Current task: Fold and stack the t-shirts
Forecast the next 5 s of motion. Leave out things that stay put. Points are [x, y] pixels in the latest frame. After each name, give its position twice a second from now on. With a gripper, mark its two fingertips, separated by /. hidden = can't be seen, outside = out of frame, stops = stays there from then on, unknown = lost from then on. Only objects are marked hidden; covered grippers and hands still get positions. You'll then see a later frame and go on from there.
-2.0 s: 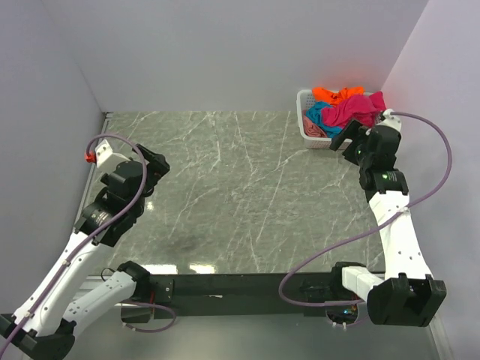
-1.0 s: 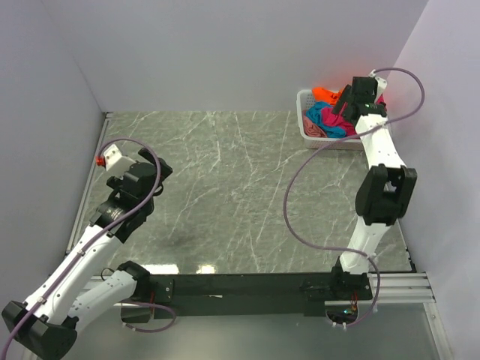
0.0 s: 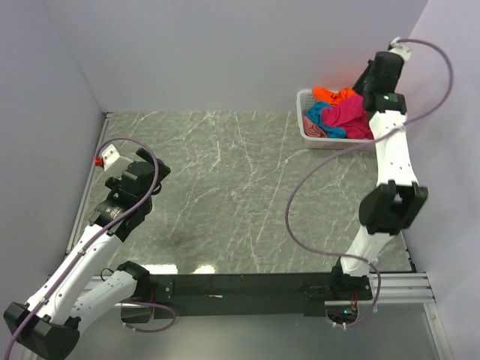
crimson pink t-shirt: [355, 115] [355, 115] [355, 115] [348, 96] [294, 87] [243, 146] [236, 204] [236, 204] [236, 204] [234, 193] [223, 166]
orange t-shirt: [338, 98] [338, 98] [338, 98] [334, 96] [327, 104] [325, 114] stops
robot's left gripper: [139, 179]/[160, 160] [141, 179]/[161, 160] [141, 182]/[162, 163] [141, 179]/[161, 160] [146, 178]/[166, 160] [145, 193]/[163, 174] [163, 219]/[182, 202] [166, 223]/[184, 206] [184, 211]/[184, 211] [176, 204]/[176, 204] [158, 165]/[158, 165]
robot's right gripper: [361, 82]/[361, 82] [357, 58]/[382, 70] [346, 116]/[355, 121] [363, 69]/[363, 69] [318, 8]/[318, 8] [288, 148]/[301, 151] [274, 176]/[295, 179] [236, 170]/[256, 167] [245, 172]/[261, 166] [259, 159]/[259, 159] [293, 118]/[293, 118]

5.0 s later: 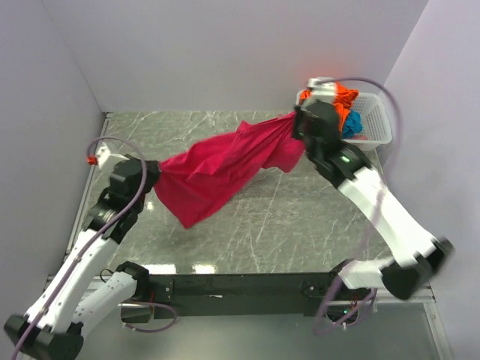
crimson pink t-shirt: [223, 164] [264, 172] [239, 197] [233, 216] [233, 216] [233, 216] [232, 215] [231, 213] [234, 195] [252, 161] [250, 173]
robot's left gripper: [156, 162]/[156, 162] [103, 139]/[103, 139] [142, 132]/[142, 132] [142, 176]/[160, 157] [141, 200]/[158, 180] [139, 199]/[153, 179] [146, 188]/[152, 180] [154, 184]/[154, 184] [144, 146]/[144, 146] [104, 120]/[104, 120] [90, 86]/[90, 86]
robot's right gripper: [298, 116]/[298, 116] [366, 122]/[366, 122] [331, 139]/[331, 139] [295, 163]/[317, 167] [244, 245]/[263, 235] [246, 263]/[260, 253] [256, 251]/[256, 251] [272, 205]/[272, 205] [310, 138]/[310, 138] [374, 90]/[374, 90] [414, 76]/[414, 76]

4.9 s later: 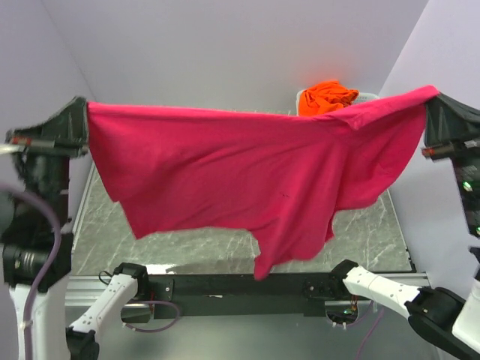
crimson pink t-shirt: [253, 169] [224, 200] [218, 215] [218, 214] [218, 207] [221, 186] stops
robot's left gripper: [83, 94]/[83, 94] [133, 130]/[145, 119] [134, 151]/[152, 135] [144, 188]/[162, 172] [149, 177]/[167, 162] [155, 156]/[172, 142] [132, 187]/[146, 165] [128, 238]/[138, 215] [131, 222]/[131, 222] [134, 218]/[134, 218] [135, 217]/[135, 217]
robot's right gripper: [423, 83]/[423, 83] [297, 99]/[297, 99] [258, 143]/[280, 140] [262, 187]/[283, 189] [260, 172]/[280, 175] [263, 138]/[283, 140] [258, 141]/[282, 141] [265, 173]/[288, 175] [271, 188]/[294, 191] [257, 251]/[278, 242] [259, 259]/[278, 251]

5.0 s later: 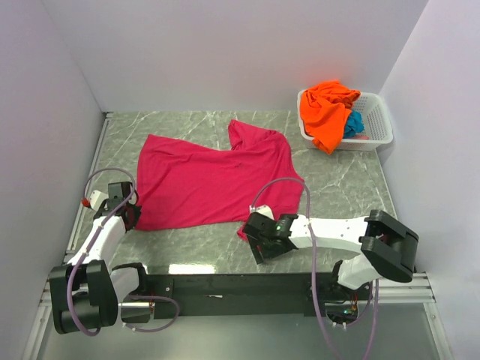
crimson pink t-shirt: [221, 186] [221, 186] [219, 176] [226, 152] [231, 166] [229, 177] [229, 180] [229, 179] [232, 171] [232, 150] [229, 149]
robot's left gripper: [134, 217]/[134, 217] [135, 217]/[135, 217] [138, 195]/[138, 195] [123, 142]/[123, 142] [147, 174]/[147, 174] [155, 223]/[158, 218] [155, 231]/[163, 217] [161, 220]/[162, 218] [156, 201]/[156, 201] [136, 137]/[136, 137] [83, 94]/[83, 94]
robot's right gripper: [260, 259]/[278, 251] [269, 249]/[269, 249] [286, 200]/[286, 200] [316, 125]/[316, 125] [304, 169]/[304, 169] [308, 208]/[308, 208] [304, 208]/[304, 208] [304, 207]/[304, 207] [305, 199]/[305, 199] [327, 132]/[327, 132] [373, 100]/[373, 100]

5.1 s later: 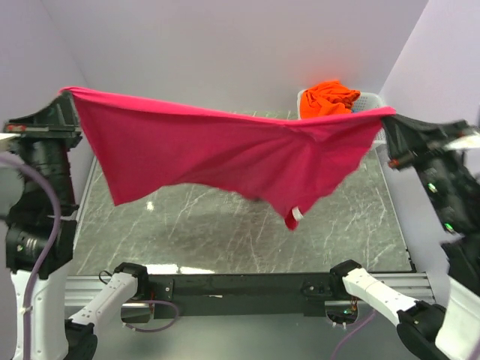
crimson pink t-shirt: [229, 149] [227, 186] [222, 204] [220, 206] [218, 209] [216, 212] [215, 214] [214, 215] [214, 215] [214, 215] [218, 209]
robot's left gripper: [67, 89]/[67, 89] [103, 75]/[103, 75] [155, 138]/[155, 138] [155, 140]/[155, 140] [147, 147]/[147, 147] [138, 158]/[138, 158] [136, 160]/[136, 160] [137, 169]/[137, 169] [124, 180]/[137, 160] [147, 178]/[163, 161] [148, 176]/[164, 159]
robot's right gripper: [381, 106]/[381, 106] [348, 84]/[348, 84] [282, 145]/[282, 145] [278, 147]/[278, 147] [281, 170]/[281, 170] [282, 184]/[282, 184] [279, 200]/[279, 200] [259, 220]/[265, 222] [251, 201]/[272, 207] [260, 190]/[280, 196] [265, 175]/[284, 182]

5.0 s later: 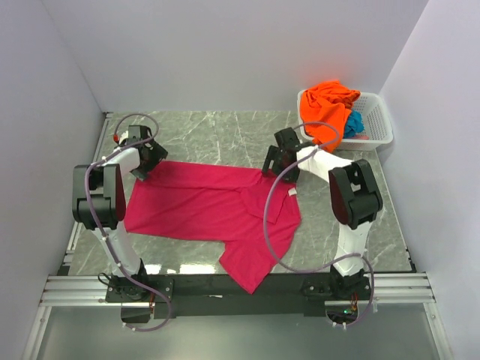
crimson pink t-shirt: [218, 209] [222, 199] [223, 195] [223, 195] [223, 195] [223, 195] [223, 194] [222, 191] [222, 185] [223, 181] [223, 179]
robot's left gripper: [148, 176]/[164, 159] [150, 165]/[165, 148] [128, 200]/[140, 178] [129, 224]/[136, 211] [134, 212]/[134, 212] [135, 215]/[135, 215] [135, 216]/[135, 216] [136, 207]/[136, 207] [140, 192]/[140, 192] [137, 179]/[137, 179] [139, 175]/[139, 175]
robot's right gripper: [265, 175]/[284, 182] [266, 152]/[284, 158] [265, 168]/[286, 173] [269, 188]/[289, 192] [263, 215]/[283, 215] [254, 265]/[268, 255] [267, 256]/[267, 256] [269, 221]/[269, 221] [273, 193]/[273, 193] [276, 177]/[276, 177] [276, 168]/[276, 168]

